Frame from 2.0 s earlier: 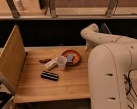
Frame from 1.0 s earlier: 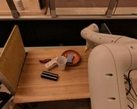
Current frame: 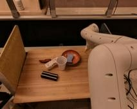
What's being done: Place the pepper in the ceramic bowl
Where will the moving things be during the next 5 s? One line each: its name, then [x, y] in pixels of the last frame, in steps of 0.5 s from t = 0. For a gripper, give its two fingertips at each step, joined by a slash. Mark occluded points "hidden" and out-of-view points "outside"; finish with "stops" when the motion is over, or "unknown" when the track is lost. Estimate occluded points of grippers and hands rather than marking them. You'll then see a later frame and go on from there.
robot's right gripper: [86, 53]/[100, 51] [86, 53]/[99, 51] [74, 56]/[87, 53] [67, 55]/[80, 50] [55, 57]/[67, 50] [51, 59]/[63, 51] [61, 61]/[73, 55] [55, 56]/[66, 49] [44, 54]/[54, 44] [38, 57]/[46, 46] [36, 58]/[43, 47]

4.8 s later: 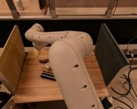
robot's right gripper: [38, 57]/[45, 46] [36, 59]/[42, 49] [42, 58]/[48, 48] [45, 59]/[52, 50] [45, 59]/[52, 51] [45, 60]/[52, 51] [44, 62]/[51, 53] [42, 65]/[49, 56] [44, 64]/[47, 59] [46, 59]/[46, 59] [47, 51]/[48, 51]

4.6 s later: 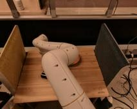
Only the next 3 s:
robot's right gripper: [46, 58]/[46, 58] [49, 50]/[49, 49] [58, 46]/[58, 45] [69, 46]/[70, 45] [77, 52]/[77, 51] [76, 55]/[78, 55] [73, 57]/[81, 53]

